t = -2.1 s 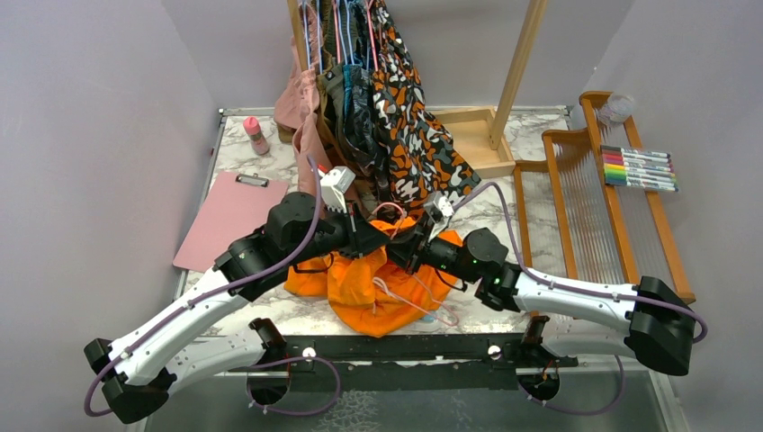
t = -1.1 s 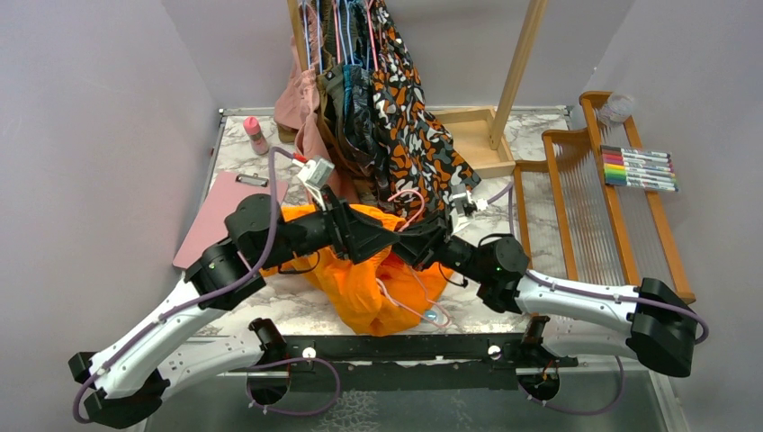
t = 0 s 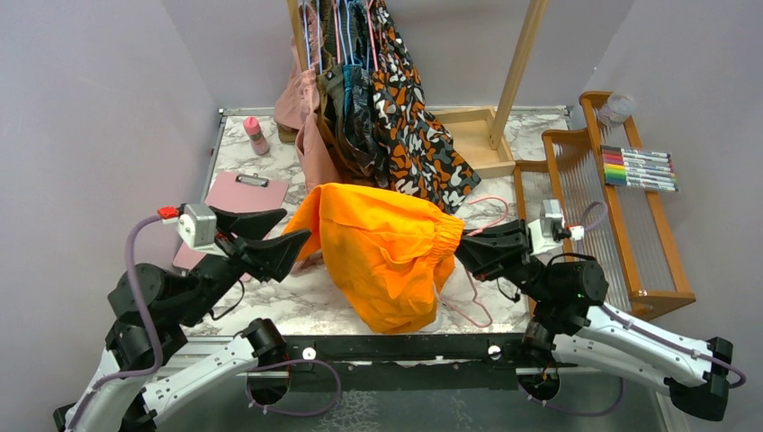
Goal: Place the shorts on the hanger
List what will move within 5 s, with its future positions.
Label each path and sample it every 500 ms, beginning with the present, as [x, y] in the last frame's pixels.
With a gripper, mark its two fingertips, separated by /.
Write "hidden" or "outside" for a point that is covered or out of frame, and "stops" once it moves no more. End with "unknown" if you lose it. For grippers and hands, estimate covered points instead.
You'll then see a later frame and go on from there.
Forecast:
orange shorts: [378, 253] [386, 259] [386, 263] [385, 261] [379, 251] [379, 260] [382, 268] [384, 269] [386, 271] [386, 277] [386, 290]
pink wire hanger: [423, 251] [433, 255] [437, 257] [441, 258] [445, 261] [449, 265] [456, 261] [455, 256] [453, 252] [450, 256] [447, 267]
robot's left gripper: [287, 210]/[309, 228] [292, 208]/[315, 222] [307, 213]/[329, 227] [311, 207]/[311, 207] [305, 171]/[305, 171] [325, 162]/[325, 162] [299, 185]/[299, 185] [294, 184]/[315, 204] [230, 175]/[272, 198] [274, 143]/[312, 182] [396, 183]/[407, 234]
robot's right gripper: [441, 231]/[442, 231] [447, 237]/[447, 236] [452, 240]/[452, 239] [455, 239]/[455, 239] [444, 253]/[444, 252] [453, 259]/[453, 258] [459, 242]/[459, 242] [457, 236]/[457, 236] [474, 237]/[474, 237] [466, 243]/[466, 242] [452, 249]/[452, 249]

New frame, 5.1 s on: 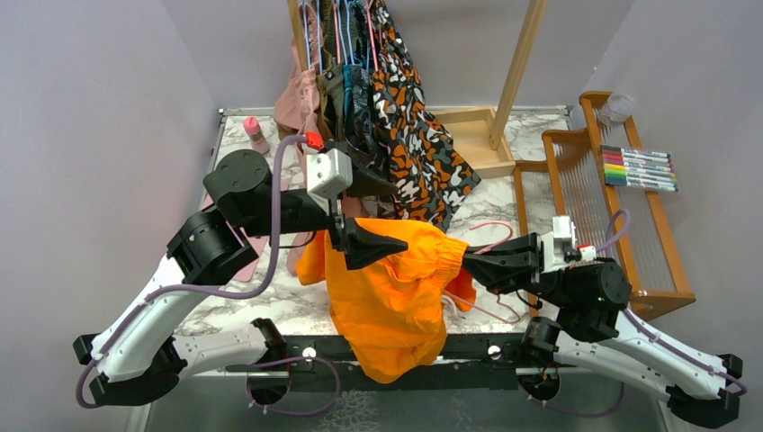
orange shorts: [386, 292] [382, 297] [378, 300] [376, 301] [375, 303] [374, 303] [374, 303] [375, 303] [372, 298] [367, 290] [364, 272]
pink wire hanger: [446, 270] [434, 270] [427, 269] [424, 269] [422, 271] [412, 269] [413, 266] [407, 262] [395, 251] [381, 237] [385, 200]
robot's left gripper: [399, 189]/[408, 241] [405, 209]/[410, 256] [406, 217]/[409, 264] [418, 242]/[417, 274] [414, 263]/[414, 264] [404, 265]/[404, 266] [405, 264]/[405, 265] [405, 262]/[405, 264] [407, 261]/[407, 265] [398, 249]/[399, 252] [349, 201]/[350, 204]
robot's right gripper: [449, 249]/[449, 249] [428, 253]/[429, 252] [422, 252]/[422, 252] [420, 251]/[420, 251] [417, 255]/[417, 254] [434, 265]/[435, 247] [428, 245]/[429, 234] [420, 238]/[420, 238] [417, 239]/[417, 239] [415, 250]/[418, 227] [471, 212]/[487, 178]

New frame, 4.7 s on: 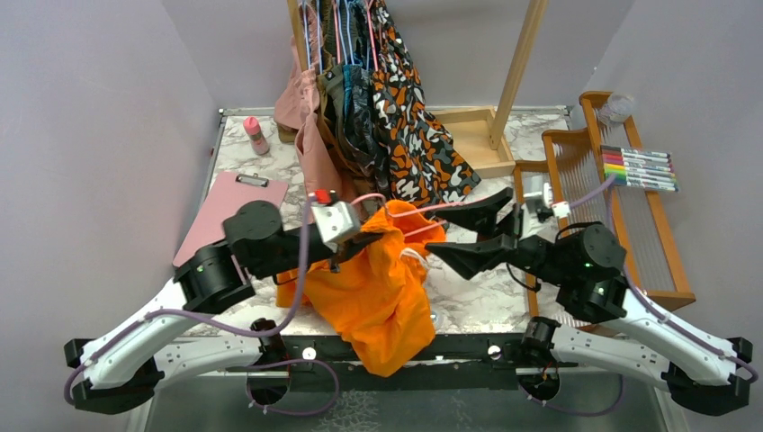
orange shorts: [365, 288] [363, 257] [361, 229] [376, 225] [383, 233] [354, 278] [351, 278] [356, 300] [359, 303] [360, 295] [364, 265]
pink wire hanger: [376, 232] [394, 172] [411, 117] [428, 131] [415, 164] [345, 224] [354, 238] [373, 261] [378, 266] [381, 253] [387, 203]
robot's left gripper: [381, 229]/[383, 232] [321, 173]/[323, 177] [378, 122]/[381, 126] [399, 137]/[402, 140] [396, 162]/[398, 165] [317, 236]/[319, 238] [339, 247]/[340, 250] [332, 266]/[332, 270] [342, 268]/[342, 272] [341, 264]/[341, 269] [360, 239]/[361, 243]
robot's right gripper: [428, 241]/[435, 210] [476, 214]/[495, 181] [441, 217]/[467, 196] [441, 225]/[468, 206] [436, 230]/[465, 214] [423, 249]/[450, 234] [400, 259]/[420, 237] [431, 273]/[442, 235] [395, 293]/[393, 251] [385, 277]/[385, 277] [428, 233]/[428, 233]

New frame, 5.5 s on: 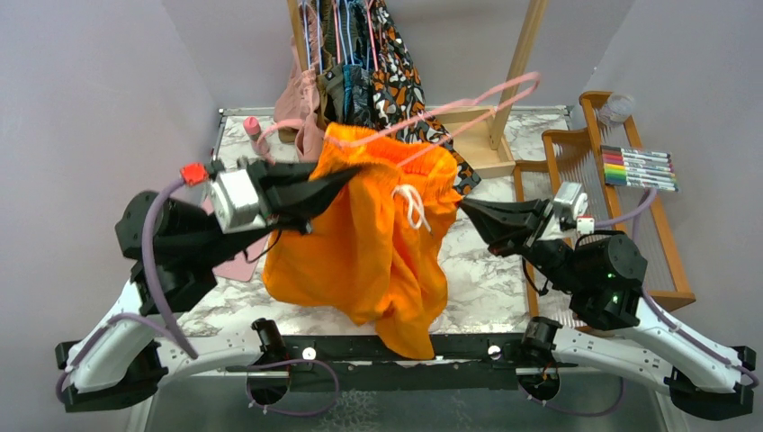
orange shorts: [368, 236] [405, 233] [372, 270] [375, 278] [376, 284] [376, 287] [376, 288] [376, 288] [379, 276] stops
pink wire hanger: [393, 155] [414, 181] [358, 221] [363, 232] [359, 249] [360, 257] [362, 259] [364, 260] [359, 251] [360, 245] [371, 248]
robot's left gripper: [358, 156]/[360, 160] [376, 195]/[378, 197] [341, 227]/[343, 229] [347, 242]/[348, 245] [336, 265]/[337, 268] [341, 274]/[342, 276] [343, 274]/[344, 277] [345, 274]/[346, 276] [335, 270]/[336, 273] [332, 258]/[334, 260] [349, 262]/[350, 265]
robot's right gripper: [459, 197]/[459, 197] [440, 230]/[441, 230] [424, 266]/[433, 252] [409, 246]/[425, 240] [391, 233]/[406, 235] [379, 236]/[395, 239] [369, 256]/[381, 257] [375, 271]/[376, 271] [399, 229]/[399, 229] [432, 224]/[432, 224] [454, 223]/[454, 223]

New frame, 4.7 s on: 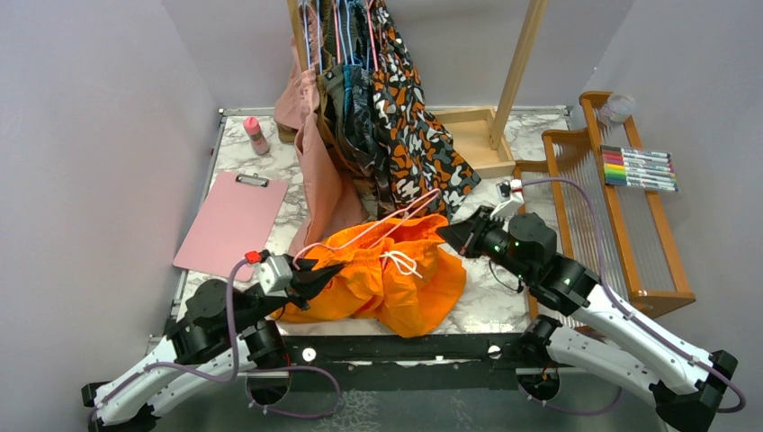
orange shorts: [379, 274] [384, 273] [385, 269] [385, 268] [388, 264] [397, 249] [412, 218] [403, 242] [399, 222] [388, 252] [385, 261]
pink wire hanger: [364, 245] [376, 251] [381, 255] [383, 253] [389, 250] [396, 237] [404, 212] [402, 220] [399, 201] [396, 226] [398, 235]
robot's left gripper: [340, 259]/[342, 262] [351, 265]/[352, 268] [358, 272]/[359, 275] [362, 268]/[363, 271] [365, 265]/[366, 267] [378, 260]/[379, 262] [383, 217]/[384, 220] [377, 221]/[379, 223] [381, 237]/[382, 238] [378, 224]/[380, 226] [384, 245]/[386, 247]
robot's right gripper: [441, 227]/[441, 227] [459, 220]/[459, 220] [466, 212]/[466, 212] [467, 209]/[467, 209] [477, 203]/[477, 203] [453, 204]/[453, 204] [456, 154]/[456, 154] [428, 182]/[428, 182] [420, 224]/[420, 224] [433, 206]/[433, 206] [433, 228]/[433, 228]

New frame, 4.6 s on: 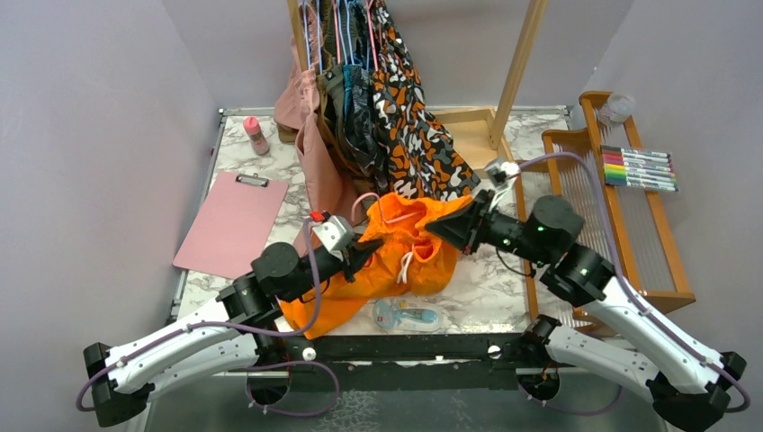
pink wire hanger: [396, 232] [399, 236] [401, 240] [403, 241] [403, 238] [396, 232] [395, 232] [406, 237] [412, 235] stops
robot's left gripper: [380, 237]/[382, 239] [386, 246]/[387, 248] [391, 250]/[392, 252] [388, 252]/[390, 254] [390, 246]/[391, 248] [382, 240]/[383, 242] [379, 237]/[380, 238] [392, 246]/[393, 248] [403, 239]/[404, 241] stops
robot's right gripper: [427, 224]/[427, 224] [435, 227]/[435, 227] [442, 229]/[442, 229] [442, 231]/[442, 231] [426, 225]/[426, 225] [420, 240]/[420, 240] [428, 239]/[428, 239] [445, 211]/[445, 211] [442, 208]/[442, 208] [425, 219]/[447, 208] [439, 213]/[462, 203]

